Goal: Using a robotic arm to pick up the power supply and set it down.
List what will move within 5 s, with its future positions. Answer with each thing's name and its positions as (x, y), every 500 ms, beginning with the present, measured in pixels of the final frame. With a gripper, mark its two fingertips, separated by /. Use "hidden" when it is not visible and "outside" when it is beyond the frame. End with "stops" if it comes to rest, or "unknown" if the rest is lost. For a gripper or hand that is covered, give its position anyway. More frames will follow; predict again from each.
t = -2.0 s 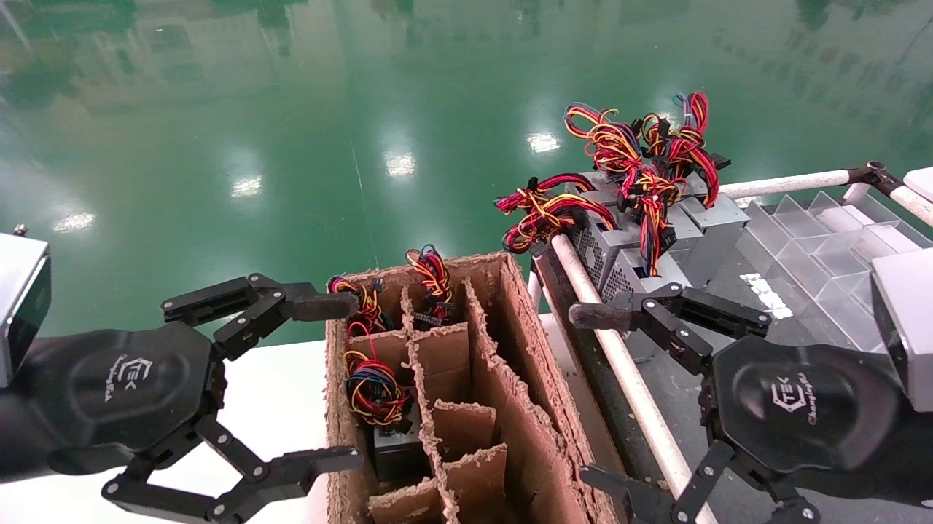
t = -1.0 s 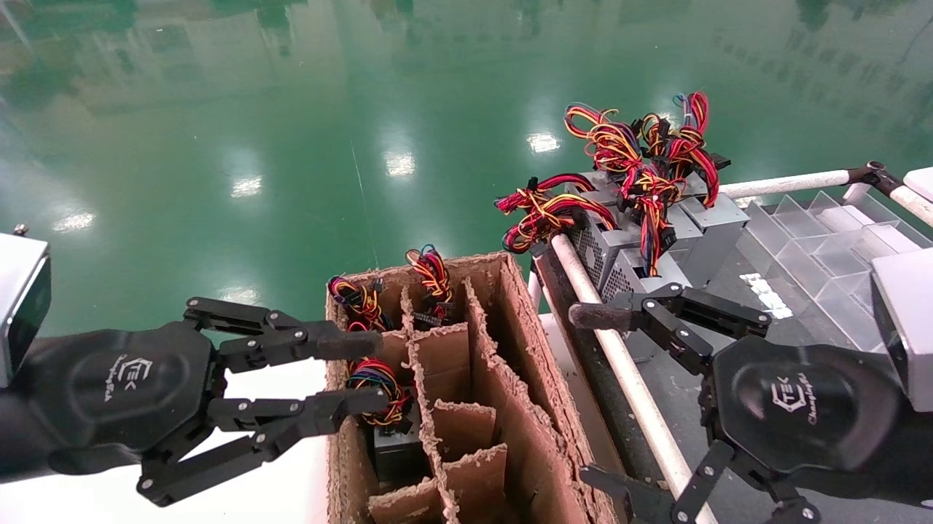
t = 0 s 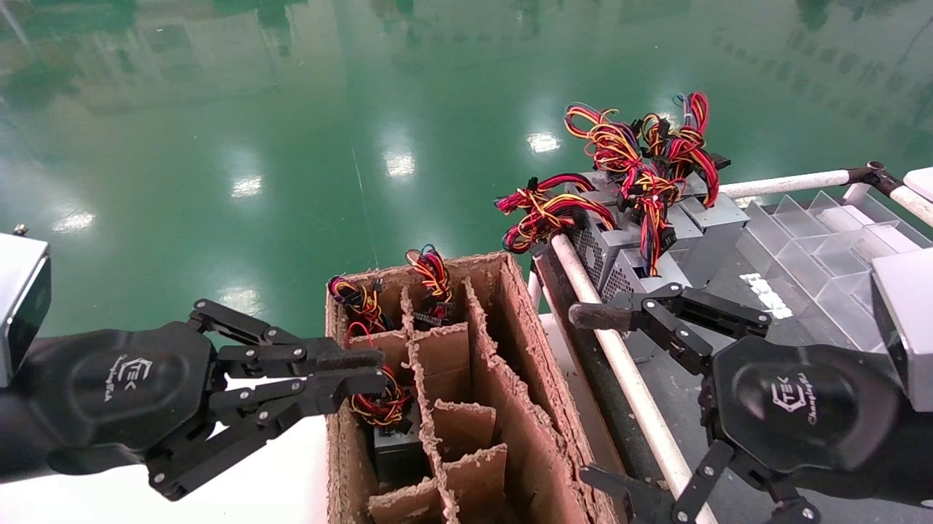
robot's left gripper: (385, 377)/(385, 366) (383, 396)/(383, 349) (370, 432)/(371, 321) (355, 458)/(359, 305) stops
robot's right gripper: (562, 474)/(571, 345) (538, 430)/(554, 333) (471, 411)/(490, 333) (453, 414)/(472, 342) (407, 398)/(430, 335) (376, 420)/(397, 356) (359, 425)/(381, 361) (356, 397)/(383, 339) (348, 400)/(376, 343) (342, 402)/(366, 354) (351, 397)/(362, 373)

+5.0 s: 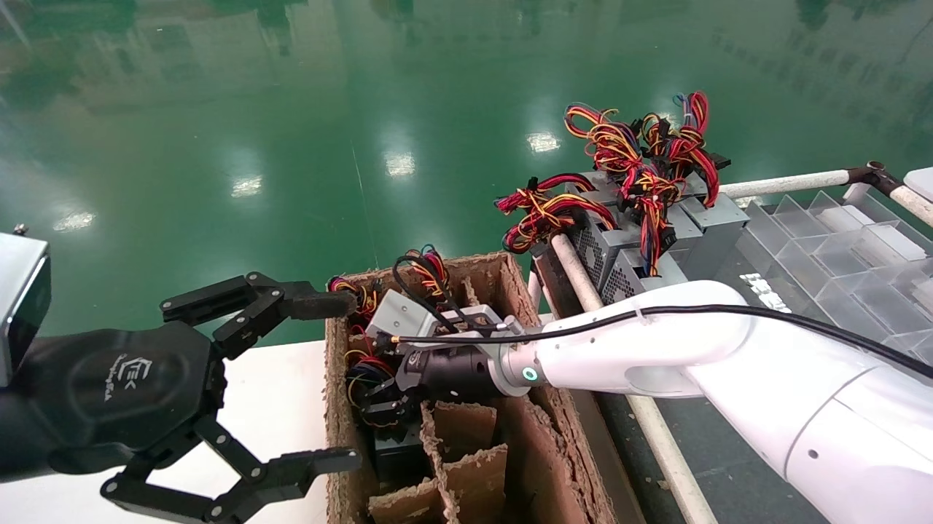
gray power supply with colored cables: (389, 426) (389, 431) (386, 427) (383, 401) (395, 328) (429, 225) (537, 148) (670, 163) (712, 231) (754, 298) (731, 300)
robot's right gripper: (351, 397)/(362, 373) (354, 391)/(357, 384) (338, 387)/(339, 384) (343, 346)/(344, 343) (367, 259)/(369, 256) (409, 117)/(410, 113) outside outside (858, 64)/(863, 61) (819, 181)/(822, 179) (746, 204)/(749, 202)

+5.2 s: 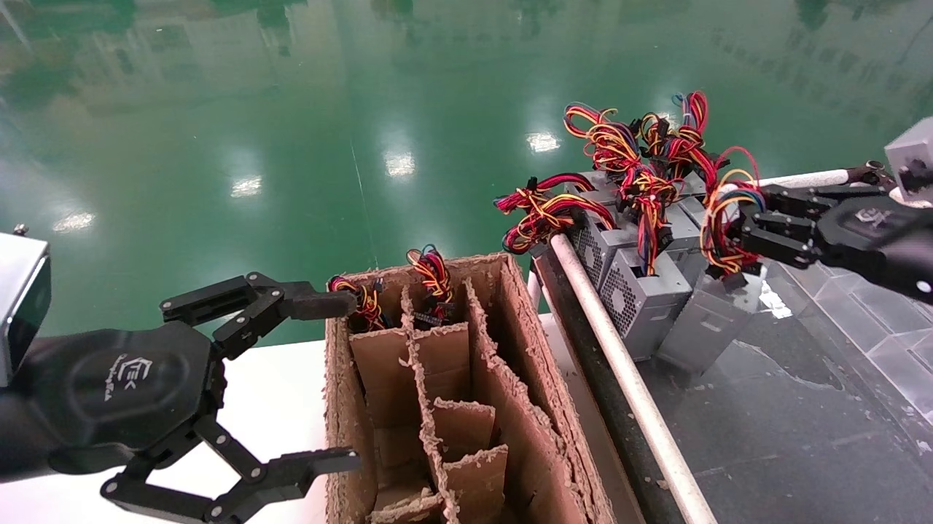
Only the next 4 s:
gray power supply with colored cables: (716, 294) (698, 278) stops
robot's right gripper: (728, 198)/(731, 196) (690, 189)/(693, 187) (674, 192)/(676, 190) (675, 202)/(680, 197) (672, 232)/(691, 212) (693, 210)/(729, 171) (680, 176)/(726, 119) (620, 224)/(657, 157) (587, 277)/(617, 198)

